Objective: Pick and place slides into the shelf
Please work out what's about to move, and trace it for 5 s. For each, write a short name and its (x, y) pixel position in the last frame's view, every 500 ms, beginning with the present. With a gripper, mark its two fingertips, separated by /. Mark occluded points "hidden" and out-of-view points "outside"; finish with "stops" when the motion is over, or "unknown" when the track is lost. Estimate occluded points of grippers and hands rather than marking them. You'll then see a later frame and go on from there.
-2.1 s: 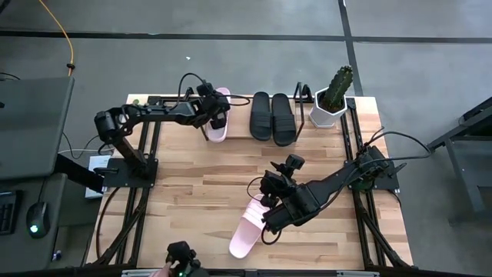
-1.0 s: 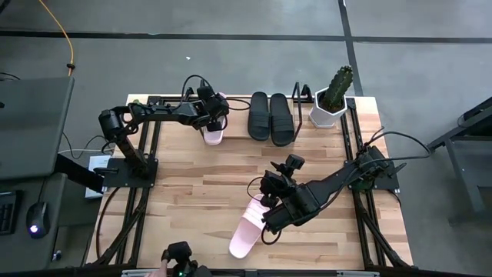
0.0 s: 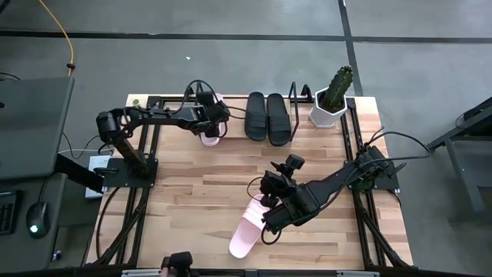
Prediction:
robot's left gripper: (212, 104)/(213, 114) (214, 109)/(215, 118) (214, 122)/(214, 132) (214, 144)/(214, 154) (219, 172)/(219, 182) (222, 200)/(221, 211) (231, 211)/(228, 221) (239, 219)/(236, 229) (244, 220)/(241, 229) (246, 216)/(244, 226) (249, 218)/(246, 228)

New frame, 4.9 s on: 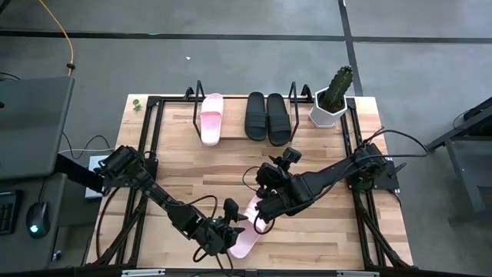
pink slide: (249, 226) (249, 226) (249, 225) (248, 223) (248, 222) (247, 218) (246, 208) (243, 193) (238, 178) (233, 159) (228, 143)
robot's left gripper: (248, 218)/(245, 228) (251, 215)/(248, 224) (253, 207)/(251, 216) (254, 204)/(252, 214) (254, 207)/(253, 209) (253, 206)/(253, 206) (249, 196)/(249, 196) (244, 185)/(244, 185) (236, 174)/(236, 174) (231, 153)/(231, 154) (226, 137)/(226, 137)

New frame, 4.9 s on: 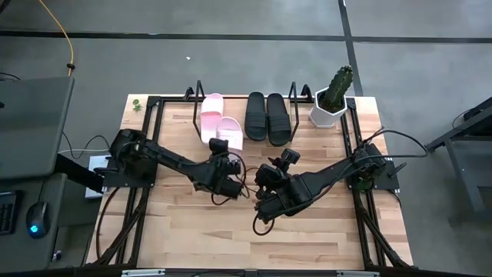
pink slide: (229, 146) (227, 133) (231, 127) (233, 123) (232, 117) stops
robot's left gripper: (227, 141)/(227, 141) (224, 126)/(224, 126) (229, 113)/(229, 114) (228, 109)/(228, 109) (227, 104)/(227, 105) (230, 102)/(230, 102) (225, 104)/(225, 104) (228, 103)/(228, 103) (228, 106)/(228, 106) (228, 105)/(228, 107) (228, 101)/(230, 107)

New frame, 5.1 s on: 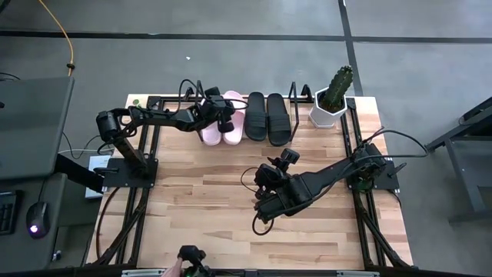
robot's left gripper: (228, 100)/(231, 107) (228, 97)/(233, 108) (225, 98)/(230, 110) (233, 109)/(237, 122) (237, 118)/(241, 131) (231, 129)/(232, 138) (222, 148)/(222, 153) (211, 166)/(211, 167) (211, 163)/(211, 163) (207, 139)/(207, 139) (184, 97)/(184, 97)
robot's right gripper: (263, 166)/(268, 159) (263, 166)/(268, 159) (263, 166)/(268, 158) (263, 166)/(268, 158) (262, 163)/(267, 156) (263, 159)/(268, 152) (271, 155)/(277, 147) (285, 159)/(290, 151) (308, 138)/(314, 129) (291, 134)/(293, 121) (282, 94)/(284, 83)

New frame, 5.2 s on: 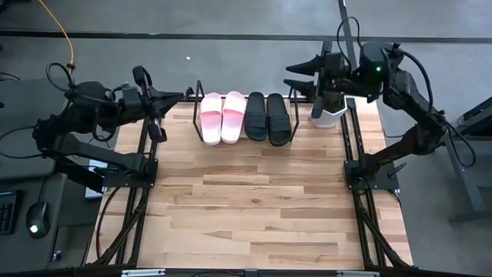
robot's left gripper: (185, 94)/(185, 95) (188, 94)/(188, 95) (188, 94)/(188, 94) (180, 102)/(180, 102) (171, 112)/(171, 112) (175, 130)/(175, 130) (174, 139)/(174, 139) (168, 145)/(168, 145) (173, 148)/(173, 149) (177, 151)/(177, 152) (178, 153)/(178, 153)
robot's right gripper: (283, 81)/(285, 70) (285, 72)/(286, 69) (286, 71)/(286, 70) (285, 73)/(285, 73) (312, 81)/(312, 81) (339, 100)/(339, 100) (339, 114)/(339, 114) (327, 122)/(327, 122) (323, 130)/(323, 130) (322, 135)/(322, 135) (319, 136)/(319, 136)

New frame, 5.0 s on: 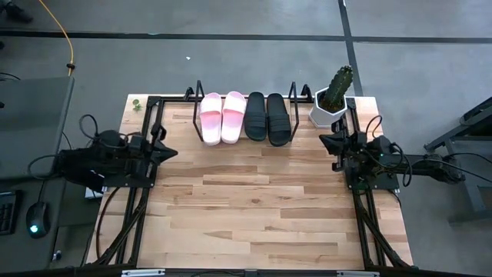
robot's left gripper: (178, 153)/(178, 153) (182, 155)/(182, 155) (184, 155)/(184, 155) (184, 156)/(184, 156) (187, 157)/(187, 157) (190, 157)/(190, 157) (193, 157)/(193, 157) stops
robot's right gripper: (319, 136)/(319, 136) (318, 137)/(318, 137) (318, 142)/(318, 142) (318, 150)/(318, 150) (309, 154)/(309, 154) (308, 147)/(308, 147) (304, 150)/(304, 150) (302, 150)/(302, 150) (301, 159)/(301, 159) (302, 155)/(302, 155) (303, 153)/(303, 153)

